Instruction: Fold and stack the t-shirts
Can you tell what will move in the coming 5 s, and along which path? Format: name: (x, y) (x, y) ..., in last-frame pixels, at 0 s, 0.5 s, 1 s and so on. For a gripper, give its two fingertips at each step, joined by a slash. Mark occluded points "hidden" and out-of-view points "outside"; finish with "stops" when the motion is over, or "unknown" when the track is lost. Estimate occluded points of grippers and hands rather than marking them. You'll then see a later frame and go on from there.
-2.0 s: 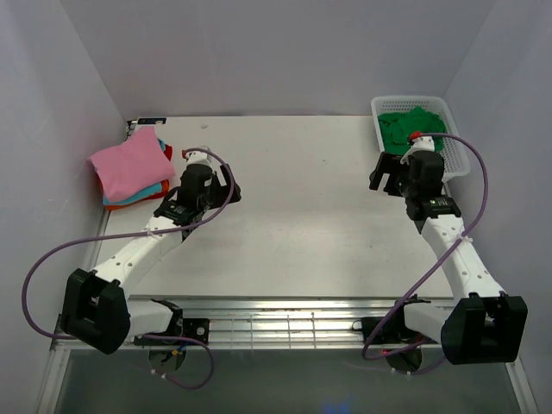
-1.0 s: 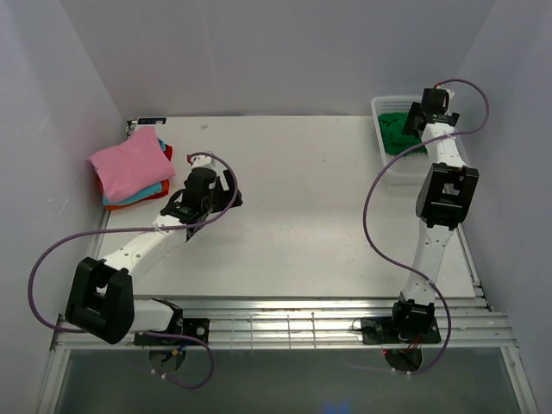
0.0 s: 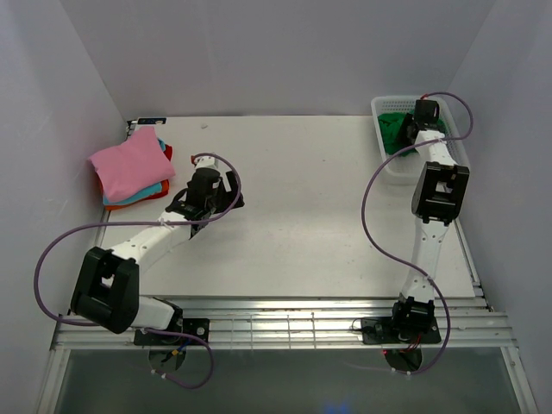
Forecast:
green t-shirt: (411, 132) (410, 132) (402, 124) (319, 141) (296, 191) (287, 244) stops
robot's left gripper: (216, 201)/(241, 196) (214, 200)/(240, 195) (215, 204)/(240, 198) (212, 202)/(237, 196) (205, 203)/(230, 195) (202, 208)/(227, 200) (199, 232)/(223, 221) (178, 222)/(201, 205) (172, 226)/(195, 208) stops
robot's right gripper: (400, 143)/(411, 147) (404, 145)/(404, 145) (407, 73)/(408, 73) (311, 81)/(311, 81) (342, 117)/(343, 116) (382, 219)/(391, 220) (319, 210)/(345, 206) (250, 243)/(268, 231) (216, 252)/(230, 241) (218, 263)/(230, 251) (223, 258)/(224, 258)

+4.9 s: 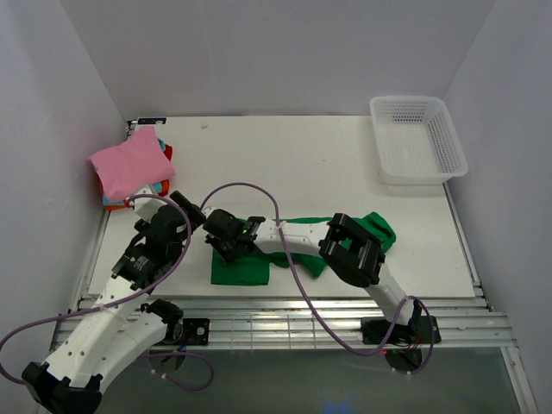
green t-shirt: (291, 244) (290, 242) (221, 195) (243, 211) (267, 227) (291, 244) stops
robot's left gripper: (173, 225)/(196, 207) (166, 221)/(188, 202) (156, 220)/(177, 199) (161, 220)/(183, 200) (182, 214)/(207, 199) (184, 231)/(208, 216) (179, 216)/(201, 203) (186, 208)/(207, 198) stops
robot's right gripper: (223, 259)/(224, 258) (222, 247)/(222, 247) (217, 132)/(217, 132) (350, 155)/(351, 155) (396, 209)/(397, 209) (367, 204)/(397, 208) (298, 212)/(317, 206) (269, 216)/(283, 210) (245, 215)/(257, 208) (241, 228)/(251, 222) (240, 226)/(246, 223)

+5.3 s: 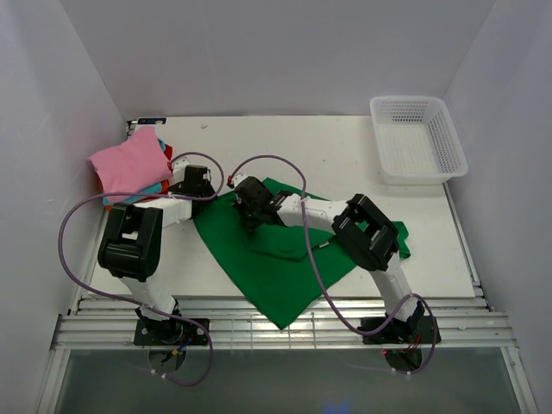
green t-shirt: (288, 245) (287, 246) (284, 239) (279, 227) (274, 215) (276, 185) (295, 182) (332, 243) (303, 253) (296, 255) (295, 254)
robot's left gripper: (188, 206)/(207, 196) (186, 209)/(205, 198) (185, 215)/(202, 206) (194, 207)/(194, 207) (187, 185)/(187, 185) (160, 134)/(160, 134) (114, 114)/(114, 114) (122, 136)/(122, 136) (201, 178)/(201, 178) (184, 190)/(207, 179) (219, 172)/(243, 165)
robot's right gripper: (246, 223)/(246, 223) (258, 205)/(258, 204) (264, 210)/(264, 210) (270, 211)/(270, 211) (343, 149)/(343, 149) (392, 117)/(392, 117) (519, 83)/(520, 83) outside (379, 128)/(379, 128) (353, 148)/(372, 145) (342, 145)/(357, 142)

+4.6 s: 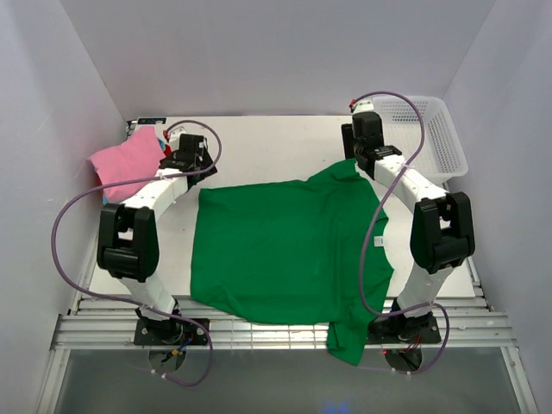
green t-shirt: (295, 254) (295, 254) (295, 254) (295, 254) (296, 252) (298, 253) (298, 255) (298, 255) (297, 252) (293, 238) (296, 219)
robot's left gripper: (183, 181)/(207, 171) (223, 183)/(247, 176) (222, 196)/(245, 189) (221, 202)/(244, 196) (219, 203)/(243, 197) (218, 203)/(241, 197) (211, 197)/(234, 191) (213, 186)/(231, 181) (213, 185)/(228, 180) (208, 178)/(222, 172) (202, 154)/(215, 148)
robot's right gripper: (354, 147)/(373, 144) (335, 144)/(349, 142) (321, 171)/(333, 169) (332, 172)/(332, 172) (342, 153)/(342, 153) (348, 198)/(360, 195) (355, 186)/(368, 185) (359, 200)/(359, 200) (353, 199)/(354, 199) (345, 180)/(345, 180) (340, 160)/(342, 160)

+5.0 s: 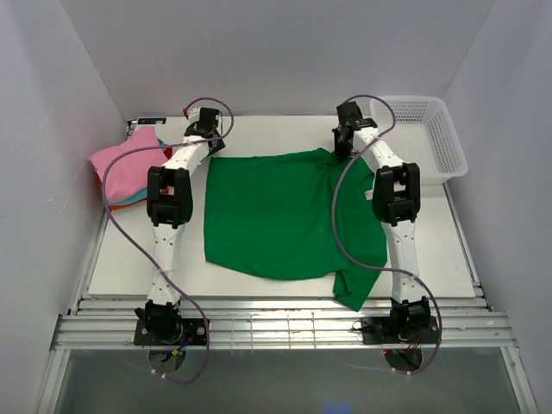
green t-shirt: (296, 219) (296, 215) (296, 213) (296, 212) (293, 209) (289, 205) (286, 203) stops
robot's left gripper: (202, 156)/(215, 149) (200, 157)/(212, 152) (221, 148)/(221, 148) (226, 178)/(226, 178) (219, 174)/(219, 174) (213, 170)/(213, 170) (203, 169)/(203, 169) stops
robot's right gripper: (340, 160)/(342, 160) (336, 155)/(343, 155) (355, 126)/(356, 126) (352, 171)/(352, 171) (350, 171)/(351, 171) (347, 179)/(347, 179) (347, 182)/(347, 182) (346, 207)/(346, 207) (351, 239)/(352, 239) (353, 263)/(353, 263) (357, 267)/(357, 267)

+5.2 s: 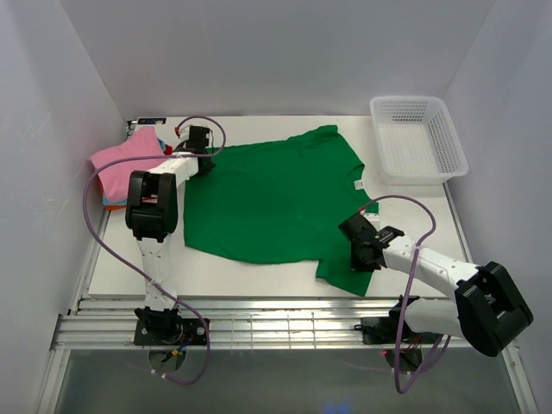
robot's left gripper: (204, 172)/(204, 172) (204, 172)/(204, 172) (203, 172)/(203, 172) (200, 172)/(200, 172) (197, 171)/(197, 171) (206, 138)/(206, 137) (199, 199)/(213, 194) (200, 235)/(211, 231) (202, 233)/(212, 228) (206, 232)/(206, 232) (202, 243)/(202, 243)
robot's right gripper: (360, 268)/(361, 268) (369, 267)/(369, 267) (371, 267)/(371, 267) (377, 265)/(378, 265) (382, 262)/(382, 262) (352, 200)/(370, 201) (303, 216)/(317, 211) (300, 227)/(313, 222) (302, 229)/(315, 224) stops

